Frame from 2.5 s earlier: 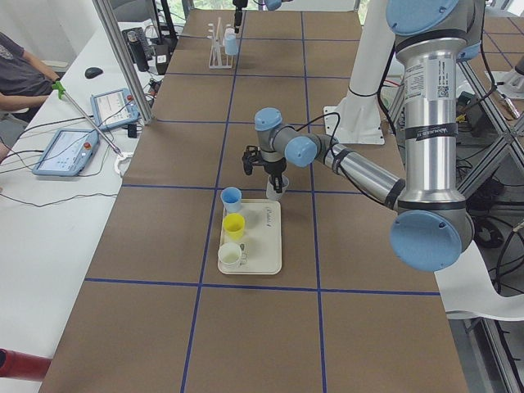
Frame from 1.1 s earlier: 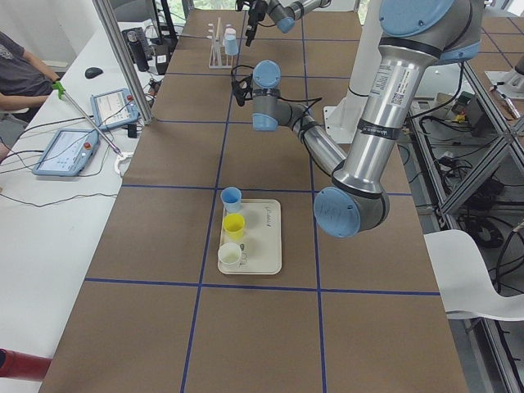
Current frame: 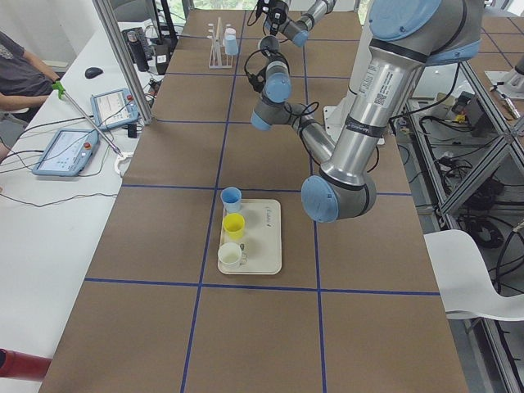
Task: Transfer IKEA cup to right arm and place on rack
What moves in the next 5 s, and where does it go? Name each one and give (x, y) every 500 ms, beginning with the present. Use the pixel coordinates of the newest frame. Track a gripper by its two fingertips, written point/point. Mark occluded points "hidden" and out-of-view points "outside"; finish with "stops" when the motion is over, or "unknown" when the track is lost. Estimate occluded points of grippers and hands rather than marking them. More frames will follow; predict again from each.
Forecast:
grey cup: (269, 46) (272, 42) (276, 37) (279, 34) (278, 34) (278, 34) (270, 38) (262, 40) (252, 28) (242, 16) (234, 10)
robot's left gripper: (276, 54)/(275, 53) (287, 43)/(286, 42) (288, 40)/(287, 39) (287, 38)/(286, 38) (286, 39)/(285, 38) (287, 42)/(282, 37) (284, 61)/(270, 46) (270, 96)/(260, 77) (244, 134)/(238, 111) (225, 176)/(223, 152) (218, 212)/(219, 187)
robot's right gripper: (275, 25)/(271, 44) (276, 21)/(272, 42) (277, 20)/(273, 42) (277, 20)/(273, 41) (277, 23)/(273, 40) (276, 23)/(273, 39) (272, 23)/(269, 39) (262, 37)/(258, 48) (247, 33)/(246, 37) (238, 12)/(237, 12) (236, 8)/(235, 4)

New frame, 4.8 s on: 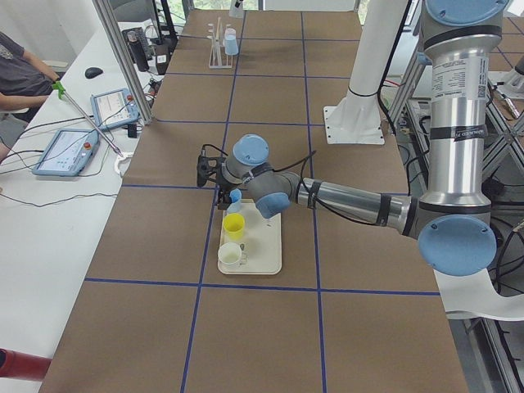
grey cup: (236, 9) (232, 11) (229, 14) (229, 19) (228, 24) (228, 25) stops
robot's left gripper: (218, 203)/(218, 178) (219, 216)/(220, 192) (219, 217)/(221, 192) (220, 216)/(221, 191) (220, 216)/(221, 191) (220, 217)/(221, 192) (222, 231)/(222, 206) (223, 256)/(224, 232) (228, 276)/(230, 252) (232, 281)/(233, 260) (240, 261)/(240, 259)
robot's right gripper: (237, 8)/(236, 5) (232, 11)/(231, 6) (229, 14)/(229, 8) (229, 17)/(229, 12) (228, 22)/(227, 16) (227, 25)/(226, 19) (228, 27)/(227, 19) (227, 27)/(225, 19) (227, 24)/(225, 16) (230, 23)/(229, 16) (231, 24)/(230, 17)

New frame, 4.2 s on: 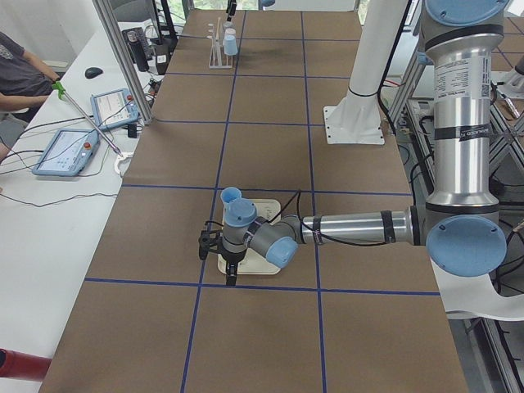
cream cup: (230, 256) hidden hidden hidden (219, 201) hidden hidden hidden (268, 51) (277, 39) (280, 34)
robot's left gripper: (229, 282)/(230, 259) (236, 271)/(236, 259) (235, 260)/(235, 260) (225, 242)/(225, 242) (226, 191)/(226, 190) (242, 141)/(242, 141) (254, 100)/(254, 99) (265, 76)/(265, 76) (274, 58)/(274, 57) (286, 44)/(286, 44) (286, 43)/(286, 42)
robot's right gripper: (229, 22)/(228, 15) (231, 24)/(230, 16) (231, 24)/(230, 17) (230, 29)/(230, 23) (233, 38)/(235, 36) (247, 46)/(248, 50) (269, 43)/(266, 55) (279, 36)/(275, 53) (281, 28)/(278, 48) (280, 25)/(277, 45) (281, 21)/(278, 43)

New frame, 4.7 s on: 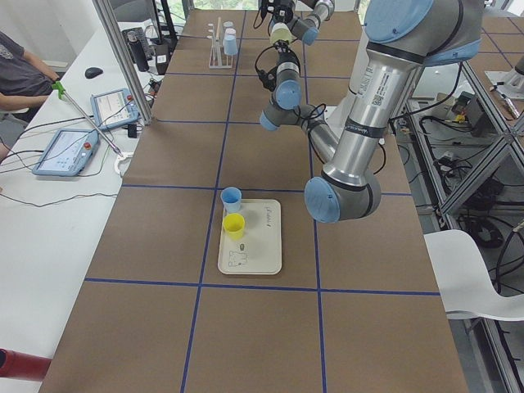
cream cup: (280, 34) (280, 34) (280, 34) (280, 34) (277, 34) (264, 35) (241, 36) (218, 36) (208, 27) (201, 21) (205, 27)
robot's left gripper: (287, 43)/(286, 43) (286, 42)/(286, 41) (287, 41)/(286, 41) (287, 42)/(286, 41) (291, 51)/(280, 35) (273, 82)/(264, 61) (239, 122)/(233, 98) (220, 160)/(217, 136) (219, 188)/(216, 163) (221, 199)/(219, 175) (221, 200)/(220, 176)
robot's right gripper: (280, 23)/(277, 44) (281, 21)/(278, 43) (281, 22)/(278, 42) (280, 24)/(278, 40) (279, 23)/(277, 39) (265, 27)/(263, 41) (238, 33)/(237, 41) (220, 32)/(220, 34) (209, 24)/(209, 19) (202, 19)/(202, 12) (205, 26)/(205, 20)

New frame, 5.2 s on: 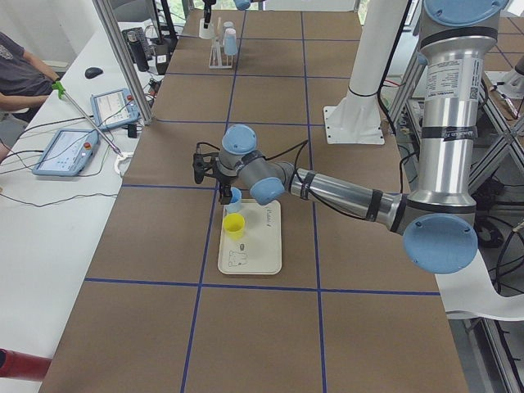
cream cup: (206, 29) (208, 34) (209, 38) (210, 43) stops
yellow cup: (234, 226) (234, 226) (234, 226) (234, 226) (234, 226) (235, 225) (238, 223) (240, 220) (230, 206) (222, 182) (228, 126)
robot's left gripper: (221, 200)/(220, 176) (221, 200)/(219, 176) (220, 209)/(217, 186) (224, 219)/(222, 197) (231, 237)/(231, 215) (232, 244)/(232, 223) (235, 246)/(235, 228) (243, 231)/(243, 230) (232, 229)/(232, 228) (224, 191)/(224, 190) (229, 136)/(229, 135)
robot's right gripper: (207, 29)/(206, 23) (210, 34)/(209, 28) (212, 39)/(211, 31) (210, 37)/(208, 28) (211, 34)/(210, 26) (217, 30)/(216, 22) (218, 30)/(217, 22) (218, 32)/(218, 24) (218, 32)/(217, 25) (226, 38)/(227, 33) (242, 40)/(243, 44)

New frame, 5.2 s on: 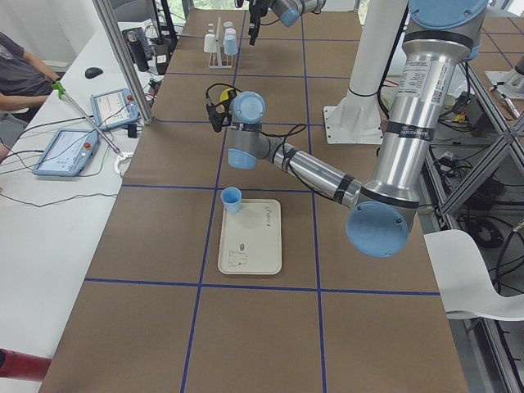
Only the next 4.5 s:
yellow cup: (230, 99) (253, 67) (262, 54) (269, 44) (275, 34) (277, 31) (277, 31) (275, 31) (270, 31) (245, 32)
robot's left gripper: (235, 111)/(234, 111) (257, 75)/(257, 75) (274, 53)/(273, 53) (278, 43)/(277, 43) (282, 40)/(281, 39) (283, 38)/(283, 37) (284, 39)/(283, 38) (287, 44)/(278, 36) (277, 71)/(264, 55) (255, 112)/(247, 90)
robot's right gripper: (251, 37)/(252, 46) (265, 28)/(264, 44) (274, 22)/(272, 41) (278, 19)/(276, 40) (277, 17)/(275, 39) (276, 18)/(274, 38) (275, 20)/(274, 36) (275, 19)/(274, 35) (269, 20)/(268, 35) (243, 21)/(243, 32)

